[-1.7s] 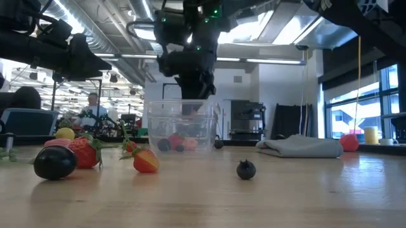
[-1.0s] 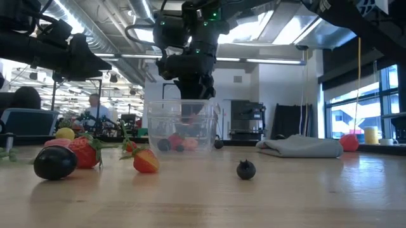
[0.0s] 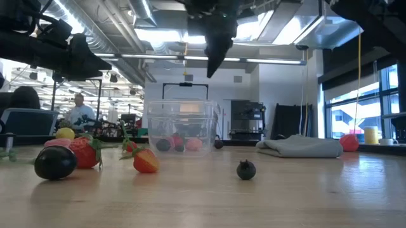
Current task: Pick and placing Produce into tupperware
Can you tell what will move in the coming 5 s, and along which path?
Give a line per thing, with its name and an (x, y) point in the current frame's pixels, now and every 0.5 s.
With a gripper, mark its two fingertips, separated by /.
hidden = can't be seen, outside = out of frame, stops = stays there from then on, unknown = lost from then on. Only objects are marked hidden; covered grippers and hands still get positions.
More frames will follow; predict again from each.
robot's right gripper: (210, 73)/(209, 77) (209, 82)/(206, 87) (226, 133)/(219, 131) (220, 136)/(211, 133) (223, 148)/(214, 145) (221, 147)/(217, 145) (219, 146)/(219, 146) (220, 147)/(218, 146) (221, 147)/(216, 145) (215, 146)/(209, 143) (211, 146)/(206, 143)

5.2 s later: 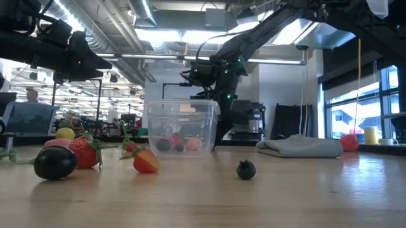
dark cherry: (214, 144) (214, 144) (211, 126) (195, 94) (190, 99) (183, 135) (179, 144) stops
robot's right gripper: (211, 146)/(207, 144) (210, 146)/(208, 144) (211, 135)/(209, 134) (192, 88)/(191, 89) (191, 106)/(188, 107) (191, 107)/(187, 109) (188, 68)/(185, 71) (190, 81)/(190, 86) (185, 109)/(189, 114) (176, 109)/(183, 115) (167, 103)/(177, 111)

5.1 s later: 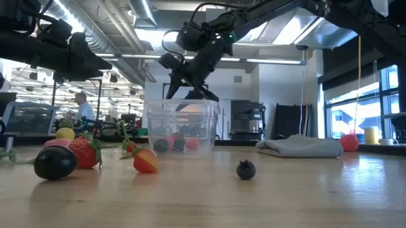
robot's right gripper: (165, 102)/(175, 109) (172, 108)/(183, 113) (174, 110)/(185, 115) (172, 110)/(192, 119) (177, 116)/(196, 123) (180, 134)/(200, 142) (180, 133)/(199, 140) (179, 146)/(199, 152) (183, 149)/(203, 154) (191, 151)/(202, 154) (193, 152)/(201, 154)

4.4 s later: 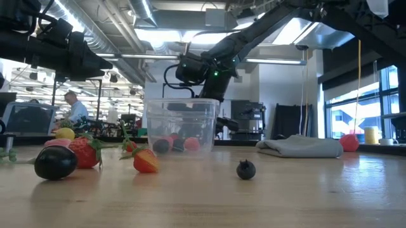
small dark berry: hidden hidden hidden (198, 102) (191, 105) (186, 136) (185, 143) stops
robot's right gripper: (189, 151)/(202, 154) (193, 152)/(200, 153) (194, 145)/(200, 146) (191, 108)/(198, 109) (184, 108)/(193, 110) (182, 110)/(196, 114) (207, 53)/(218, 61) (231, 27)/(238, 41) (249, 129)/(242, 125) (254, 174)/(242, 162) (258, 189)/(247, 178)

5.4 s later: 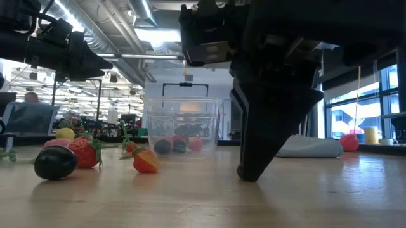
blueberry: (246, 170) (206, 80) (202, 97) (195, 104) (188, 139) (187, 148) stops
robot's left gripper: (105, 73)/(112, 67) (105, 73)/(112, 67) (105, 73)/(112, 67) (105, 73)/(112, 67) (106, 73)/(112, 66) (111, 65)/(101, 43) (111, 67)/(99, 45) (126, 78)/(119, 67) (133, 116)/(130, 113) (134, 135)/(133, 138) (129, 143)/(131, 147)
robot's right gripper: (255, 185)/(253, 183) (218, 86)/(219, 87) (196, 99)/(199, 100) (190, 106)/(201, 109) (190, 65)/(204, 74) outside/(252, 1) (285, 8)/(297, 18) (275, 35)/(291, 52) (253, 73)/(270, 86) (255, 92)/(267, 98) (259, 94)/(266, 99)

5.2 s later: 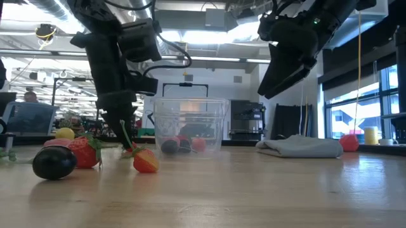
small red strawberry: (130, 147) (130, 147) (139, 120) (154, 99) (190, 109) (201, 145) stops
robot's left gripper: (129, 143)/(131, 147) (129, 153)/(129, 157) (130, 149)/(131, 151) (168, 89)/(170, 88) (191, 104)/(193, 101) (177, 89)/(179, 84) (106, 70)/(109, 62) (65, 105)/(77, 99) (58, 125)/(70, 119) (49, 130)/(64, 125) (48, 130)/(68, 123)

